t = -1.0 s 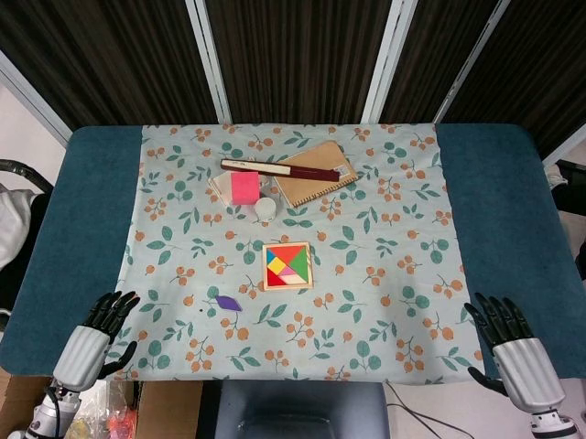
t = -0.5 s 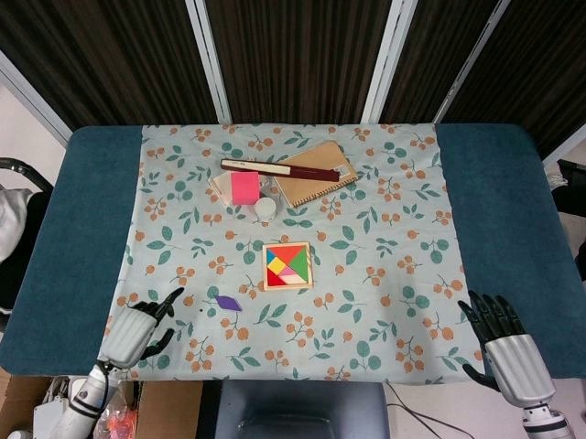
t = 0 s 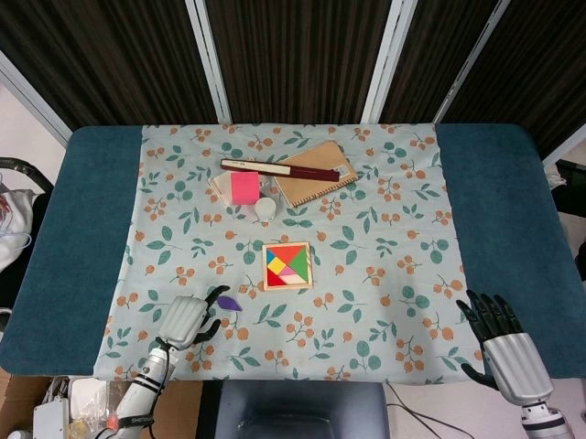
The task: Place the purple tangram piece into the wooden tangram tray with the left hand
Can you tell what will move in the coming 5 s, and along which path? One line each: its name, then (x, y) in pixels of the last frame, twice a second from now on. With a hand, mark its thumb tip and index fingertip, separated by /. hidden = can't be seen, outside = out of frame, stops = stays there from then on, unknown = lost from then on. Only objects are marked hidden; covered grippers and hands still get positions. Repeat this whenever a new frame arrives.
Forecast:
purple tangram piece: (228, 303) (228, 303) (228, 303) (231, 302) (242, 296) (263, 288) (287, 281) (296, 275) (299, 274) (301, 276) (295, 274)
left robot hand: (219, 320)/(229, 288) (221, 314)/(229, 291) (220, 311)/(225, 295) (222, 309)/(226, 296) (233, 303)/(235, 292) (254, 295)/(257, 284) (278, 288)/(281, 276) (288, 281)/(291, 270) (290, 279)/(294, 269) (291, 280)/(296, 270) (286, 278)/(291, 268)
right robot hand: (462, 365)/(457, 301) (463, 365)/(458, 300) (462, 365)/(456, 301) (462, 365)/(456, 301) (463, 366)/(457, 301) (466, 366)/(463, 301) (472, 365)/(470, 299) (475, 365)/(475, 298) (477, 365)/(479, 298) (479, 364)/(482, 296) (481, 364)/(483, 297)

